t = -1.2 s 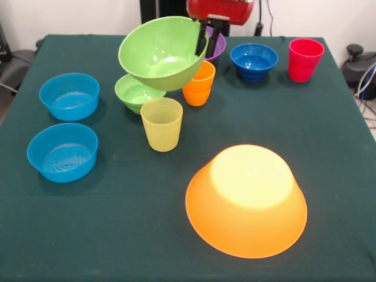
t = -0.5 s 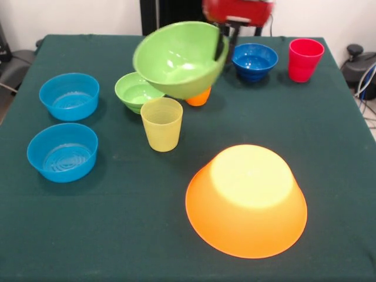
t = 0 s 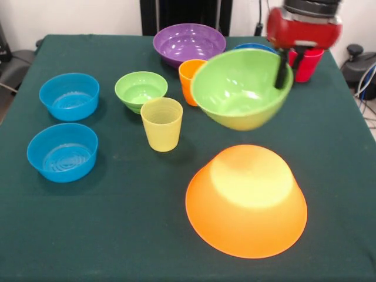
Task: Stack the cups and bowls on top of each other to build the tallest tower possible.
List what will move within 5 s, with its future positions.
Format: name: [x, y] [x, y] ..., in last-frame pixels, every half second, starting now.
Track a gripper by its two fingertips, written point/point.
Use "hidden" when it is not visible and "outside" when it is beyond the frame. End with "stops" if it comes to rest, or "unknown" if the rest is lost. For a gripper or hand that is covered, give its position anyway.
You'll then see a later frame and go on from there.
large green bowl: [242, 89] [255, 133] [258, 150] [278, 141] [284, 138] [275, 138] [268, 143] [258, 153] [255, 162] [261, 165] [263, 167]
gripper: [285, 87]/[285, 87] [301, 133]/[301, 133] [298, 156]/[298, 156] [322, 144]/[322, 144] [326, 142]/[326, 142] [313, 144]/[313, 144] [311, 149]/[311, 149] [304, 162]/[304, 162] [301, 171]/[301, 171] [306, 173]/[305, 173] [306, 173]/[306, 173]

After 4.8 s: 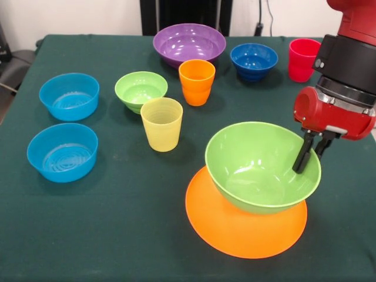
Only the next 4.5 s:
large green bowl: [263, 167] [263, 167] [261, 164] [258, 157] [256, 152] [255, 152] [257, 153] stops
gripper: [306, 173]/[306, 173] [306, 173]/[306, 173] [307, 171]/[307, 171] [306, 165]/[306, 165] [304, 162]/[304, 162] [302, 161]/[302, 161] [303, 161]/[301, 160] [317, 164]/[293, 159] [325, 156]/[300, 150] [324, 136]/[299, 130]

